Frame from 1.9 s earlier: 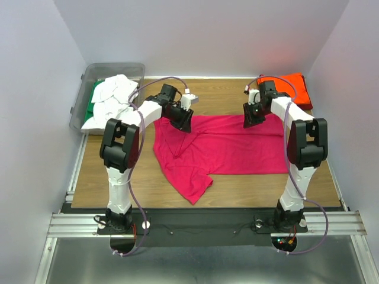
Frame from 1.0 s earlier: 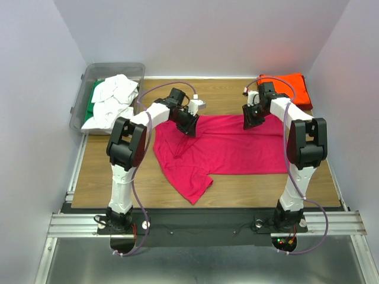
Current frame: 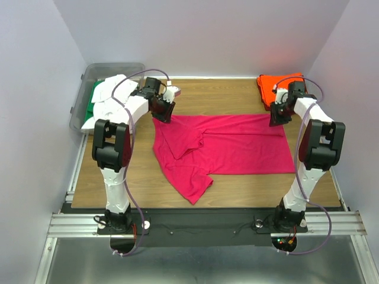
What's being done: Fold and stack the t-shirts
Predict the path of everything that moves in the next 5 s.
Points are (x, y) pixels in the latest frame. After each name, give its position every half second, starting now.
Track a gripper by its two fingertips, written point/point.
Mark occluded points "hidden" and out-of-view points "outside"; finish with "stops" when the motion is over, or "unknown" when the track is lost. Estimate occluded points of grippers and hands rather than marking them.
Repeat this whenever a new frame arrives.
pink t-shirt: (217, 149) (216, 146) (216, 138) (216, 138) (216, 138) (216, 138) (216, 139) (215, 139) (215, 142) (214, 144) (214, 145)
robot's left gripper: (168, 120)/(171, 122) (164, 125)/(168, 126) (163, 122)/(169, 125) (175, 158)/(179, 166) (179, 165)/(182, 174) (186, 179)/(186, 189) (191, 190)/(191, 191) (185, 183)/(185, 183) (182, 180)/(182, 180) (183, 195)/(183, 195) (171, 170)/(171, 178)
robot's right gripper: (269, 126)/(272, 125) (268, 128)/(270, 128) (263, 128)/(273, 126) (277, 165)/(281, 161) (280, 163)/(284, 158) (280, 166)/(285, 161) (282, 163)/(283, 163) stops

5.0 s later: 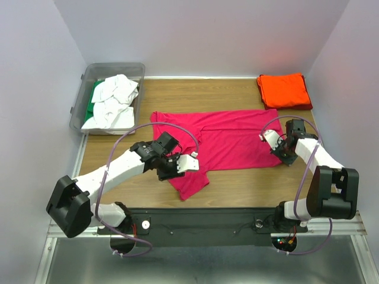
robot's left gripper: (171, 170)/(172, 178) (171, 175)/(171, 183) (172, 179)/(172, 179) (166, 179)/(166, 179) (161, 166)/(161, 166) (163, 158)/(163, 158) (162, 162)/(162, 162) (162, 163)/(162, 163) (160, 166)/(160, 166) (160, 152)/(160, 152) (160, 135)/(160, 135)
robot's right gripper: (285, 163)/(285, 163) (284, 164)/(284, 164) (284, 164)/(284, 164) (288, 161)/(288, 161) (288, 159)/(288, 159) (283, 166)/(287, 159) (282, 172)/(284, 167) (282, 173)/(283, 172) (286, 172)/(286, 172) (287, 157)/(287, 157) (281, 142)/(281, 142)

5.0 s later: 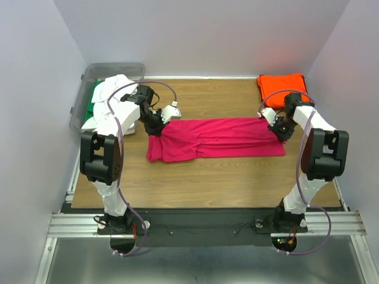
robot's left gripper: (160, 135)/(160, 135) (158, 135)/(159, 137) (145, 139)/(150, 148) (147, 151)/(153, 159) (151, 156)/(152, 159) (146, 162)/(146, 162) (144, 161)/(147, 167) (159, 166)/(161, 174) (160, 168)/(163, 174) (165, 167)/(165, 167) (170, 149)/(170, 149)
robot's right gripper: (281, 141)/(281, 141) (276, 137)/(279, 135) (277, 141)/(285, 138) (280, 154)/(289, 152) (280, 154)/(281, 154) (283, 156)/(283, 156) (282, 162)/(288, 160) (246, 146)/(251, 145) (208, 164)/(213, 164) (196, 166)/(200, 165) (208, 145)/(212, 145)

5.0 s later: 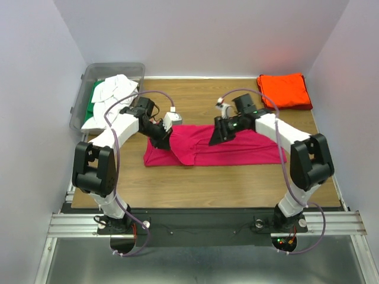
robot's left gripper: (170, 149)/(170, 149) (170, 125)/(170, 125) (173, 121)/(173, 121) (173, 123)/(173, 123) (173, 123)/(173, 123) (173, 124)/(173, 124) (173, 124)/(173, 124) (173, 124)/(173, 124) (173, 124)/(173, 124) (173, 122)/(173, 122) (172, 121)/(172, 121)
robot's right gripper: (208, 145)/(212, 144) (249, 136)/(253, 135) (261, 150)/(262, 150) (241, 129)/(245, 127) (186, 148)/(190, 144) (182, 144)/(186, 140) (191, 136)/(192, 135) (201, 121)/(202, 120) (200, 121)/(202, 120) (193, 130)/(193, 130) (199, 133)/(199, 133)

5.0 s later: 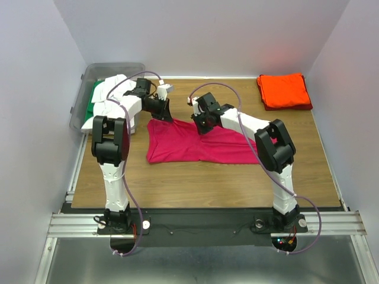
pink t-shirt: (214, 143) (214, 143) (214, 143) (214, 143) (214, 143) (214, 143) (214, 143) (214, 143) (216, 143) (221, 140) (224, 137)
robot's left gripper: (172, 121)/(172, 121) (171, 139)/(171, 139) (167, 145)/(170, 148) (179, 121)/(182, 123) (186, 125)/(188, 127) (195, 137)/(196, 138) (193, 143)/(195, 146) (182, 131)/(186, 135) (164, 151)/(167, 154) (171, 110)/(174, 113) (182, 117)/(186, 119)
robot's right gripper: (199, 133)/(199, 133) (209, 112)/(210, 111) (227, 121)/(229, 121) (234, 124)/(236, 124) (238, 122)/(240, 122) (240, 121)/(242, 121) (243, 122)/(245, 121) (257, 137)/(259, 136) (262, 154)/(263, 154) (253, 153)/(254, 152) (257, 156)/(257, 156)

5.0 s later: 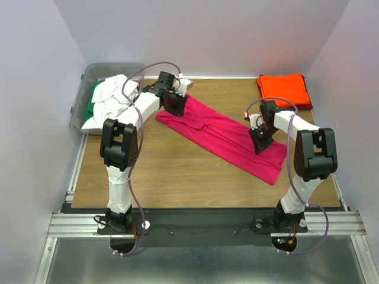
pink t-shirt: (224, 137) (220, 140) (204, 144) (202, 145) (198, 146) (197, 145) (197, 142) (197, 133) stops
robot's left gripper: (179, 114)/(183, 116) (178, 117)/(181, 118) (173, 112)/(177, 114) (184, 120)/(187, 122) (190, 113)/(194, 114) (187, 109)/(191, 111) (187, 120)/(190, 121) (184, 111)/(189, 112) (171, 99)/(178, 107) (167, 162)/(168, 174) (170, 174)/(168, 186)
robot's right gripper: (257, 153)/(257, 153) (243, 165)/(244, 165) (210, 162)/(211, 161) (216, 177)/(216, 177) (198, 177)/(199, 176) (208, 120)/(209, 120) (209, 119)/(210, 119) (209, 112)/(215, 111) (212, 116)/(221, 107) (221, 183)/(224, 176) (214, 187)/(216, 178)

